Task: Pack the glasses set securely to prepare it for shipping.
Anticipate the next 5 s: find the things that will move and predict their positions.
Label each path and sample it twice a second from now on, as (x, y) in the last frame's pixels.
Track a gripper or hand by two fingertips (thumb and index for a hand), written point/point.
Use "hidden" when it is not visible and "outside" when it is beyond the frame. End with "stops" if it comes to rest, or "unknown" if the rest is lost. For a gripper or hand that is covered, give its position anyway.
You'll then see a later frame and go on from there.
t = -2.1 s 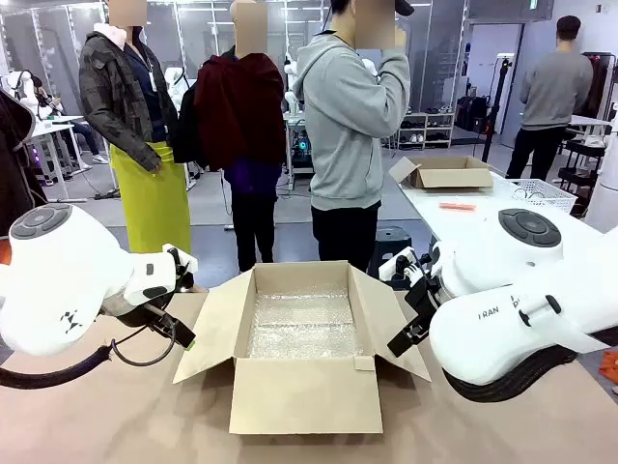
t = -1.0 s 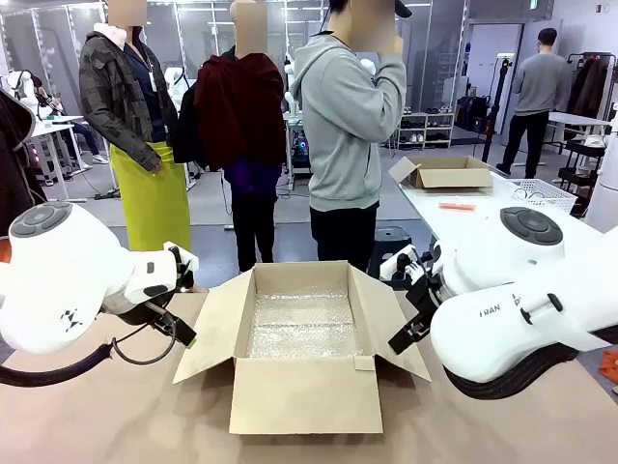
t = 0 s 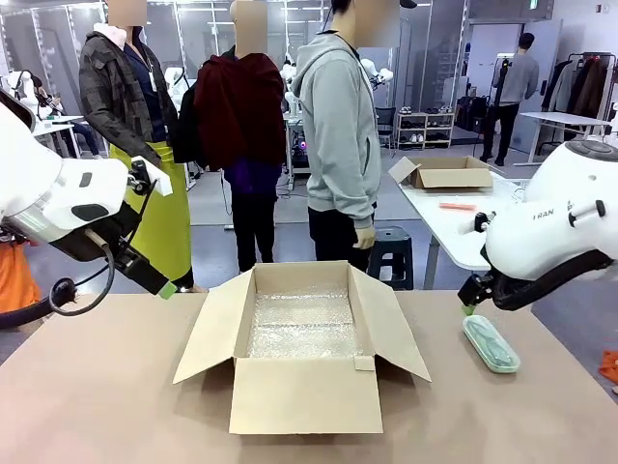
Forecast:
green glasses case with clear lid: (491, 344) (491, 344) (491, 344) (491, 344) (491, 344) (492, 345) (496, 344) (497, 334) (497, 324) (471, 289) (402, 256)
pink glasses case with clear lid: (457, 205) (457, 205) (457, 205) hidden hidden hidden hidden hidden (426, 149) (419, 147) hidden
hand on the left: (370, 242)/(360, 248) (372, 237)/(362, 244) (374, 232)/(364, 239) (433, 211)/(429, 218) (492, 190)/(493, 196) (532, 182)/(538, 188) (531, 187)/(539, 192) (483, 167)/(491, 173) (435, 147)/(442, 154) (422, 148)/(430, 153) outside
hand on the right: outside outside (407, 180)/(408, 189) outside outside outside outside outside (420, 141)/(429, 147) (410, 140)/(419, 146) outside
robot's right gripper: (508, 303)/(470, 312) (517, 316)/(479, 322) (516, 315)/(477, 321) (506, 333)/(469, 339) (510, 344)/(473, 347) (502, 348)/(476, 349) (505, 344)/(479, 345) (504, 312)/(478, 314) (503, 324)/(478, 325) (476, 292)/(455, 300) (399, 241)/(389, 256)

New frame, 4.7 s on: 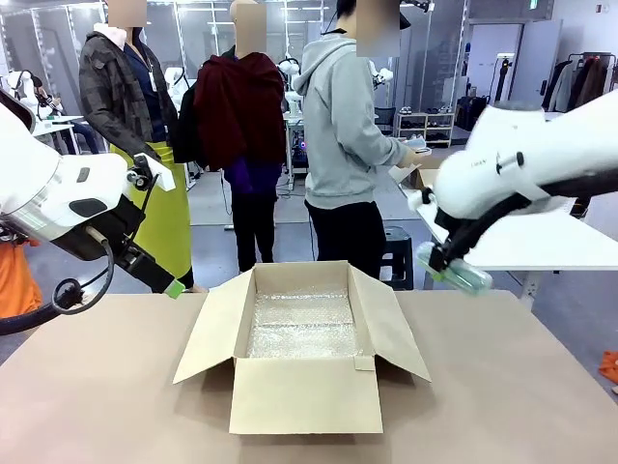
green glasses case with clear lid: (454, 268) (368, 247) (310, 271) (304, 301) (304, 311) stops
hand on the left: (418, 152)/(427, 157) outside outside (417, 160)/(422, 165) (416, 155)/(421, 163) (414, 161)/(419, 167) (416, 161)/(421, 168) (415, 159)/(420, 167) (406, 211)/(400, 221) (402, 215)/(395, 225) (400, 219)/(392, 228)
hand on the right: (404, 140)/(412, 146) outside outside outside (407, 150)/(413, 157) (407, 152)/(413, 159) outside outside outside outside outside
robot's right gripper: (449, 261)/(432, 273) (361, 245)/(355, 262) (306, 268)/(305, 285) (302, 298)/(300, 314) (302, 301)/(301, 321) (303, 296)/(301, 318) (303, 297)/(302, 319) (303, 296)/(302, 318) (320, 256)/(320, 278) (375, 249)/(367, 274) (480, 271)/(458, 294)

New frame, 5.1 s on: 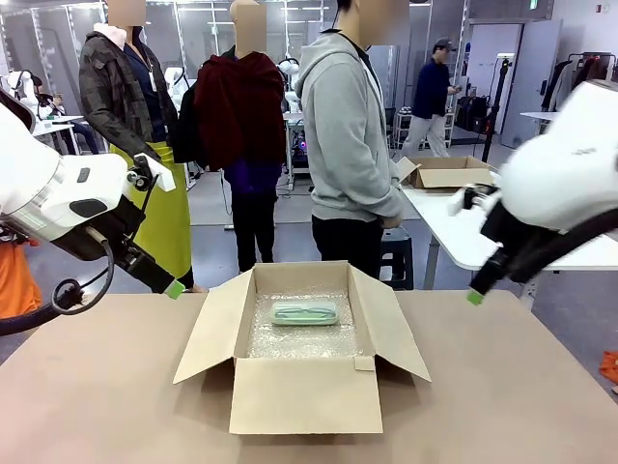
hand on the left: (400, 220)/(391, 228) (401, 224)/(391, 232) (400, 228)/(389, 237) (397, 234)/(386, 245) (393, 233)/(385, 246) (396, 225)/(388, 237) (398, 221)/(391, 232) (396, 218)/(391, 229) stops
robot's right gripper: (497, 279)/(473, 301) (540, 297)/(510, 313) stops

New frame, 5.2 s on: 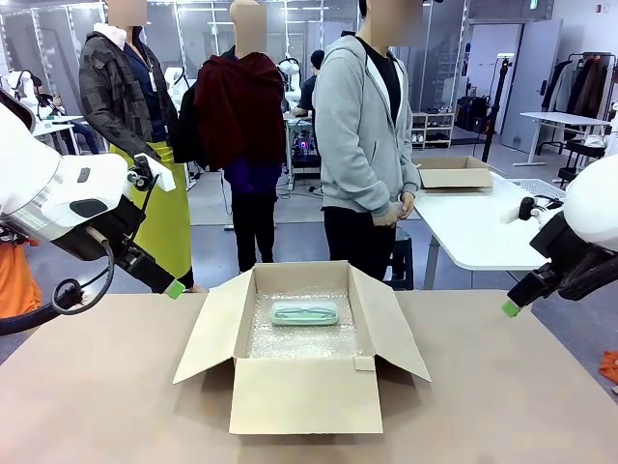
pink glasses case with clear lid: (394, 209) (393, 209) (394, 211) (395, 213) (399, 221) (402, 230) (417, 237) (433, 245) (448, 252) (460, 296) (471, 331)
hand on the left: (396, 215)/(390, 225) (395, 215)/(390, 226) (396, 217)/(392, 229) (398, 219)/(393, 231) (399, 224)/(397, 236) (401, 228)/(400, 242) (411, 232)/(414, 249) (421, 236)/(427, 256) (432, 240)/(441, 263) (449, 280)/(441, 307) (466, 310)/(448, 337)
hand on the right: (405, 205)/(400, 218) (404, 205)/(400, 218) (405, 206)/(401, 219) (406, 208)/(403, 221) (410, 214)/(408, 228) (413, 220)/(411, 237) (414, 223)/(415, 237) (415, 226)/(418, 237) (415, 228)/(422, 238) (402, 228)/(406, 239) outside

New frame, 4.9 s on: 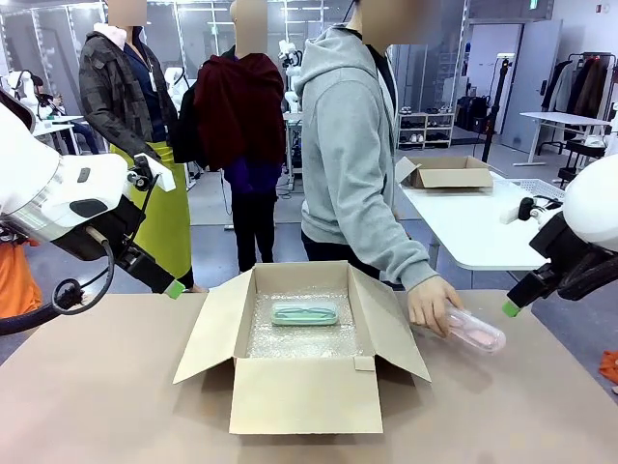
pink glasses case with clear lid: (470, 329) (474, 339) (475, 341) (475, 341) (475, 341) (475, 341) (477, 340) (481, 337) (502, 284) (504, 285) (435, 269)
hand on the left: (462, 307)/(447, 335) (482, 319)/(452, 342) (428, 287)/(405, 304) (373, 255)/(361, 261) (405, 235)/(397, 244) (442, 217)/(440, 228) (457, 222)/(457, 232) (447, 224)/(441, 233) (437, 214)/(432, 225) (480, 217)/(478, 227) (497, 228)/(501, 235)
hand on the right: outside outside outside (393, 215)/(393, 226) outside outside (435, 181)/(444, 178) (429, 199)/(437, 204) (425, 182)/(433, 190) (441, 178)/(449, 184) outside
robot's right gripper: (540, 298)/(509, 313) (530, 304)/(501, 320) (516, 313)/(488, 328) (498, 322)/(469, 333) (493, 329)/(460, 334) (494, 342)/(460, 345) (485, 347)/(464, 349) (489, 340)/(466, 342) (506, 286)/(488, 293) (507, 287)/(489, 294) (456, 261)/(449, 275)

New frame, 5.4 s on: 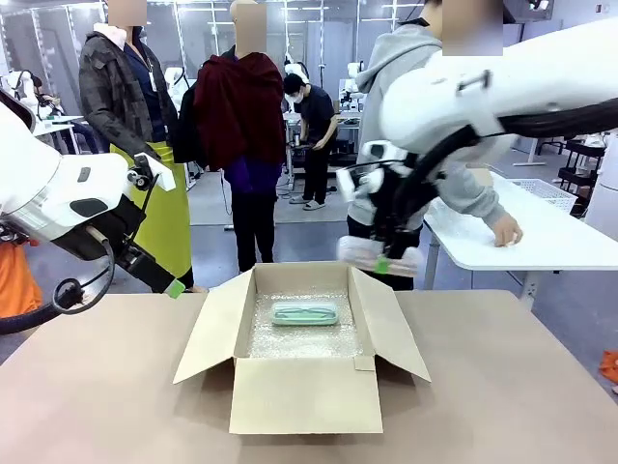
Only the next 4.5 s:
pink glasses case with clear lid: (380, 256) (328, 293) (305, 328) (304, 344) stops
shallow brown cardboard box: (445, 173) hidden hidden hidden hidden hidden hidden hidden hidden (485, 204)
clear bubble wrap sheet: (462, 222) hidden hidden hidden hidden (454, 128) (449, 129) hidden hidden hidden
hand on the left: (511, 238)/(519, 242) (480, 229)/(478, 236) outside (433, 148)/(439, 153) (440, 135)/(446, 142) (453, 113)/(457, 123) (466, 108)/(469, 119) outside outside outside
robot's left gripper: (178, 291)/(151, 265) (178, 290)/(151, 265) (179, 290)/(151, 265) (178, 290)/(151, 265) (179, 290)/(151, 265) (179, 290)/(151, 265) (179, 290)/(151, 265) (179, 290)/(151, 265) (177, 284)/(151, 266) (179, 261)/(153, 256)
robot's right gripper: (374, 254)/(380, 271) (308, 293)/(314, 309) (296, 329)/(299, 345) (299, 342)/(303, 361) (300, 335)/(304, 358) (300, 332)/(303, 355) (300, 333)/(303, 357) (300, 333)/(303, 357) (307, 313)/(307, 336) (366, 279)/(357, 303)

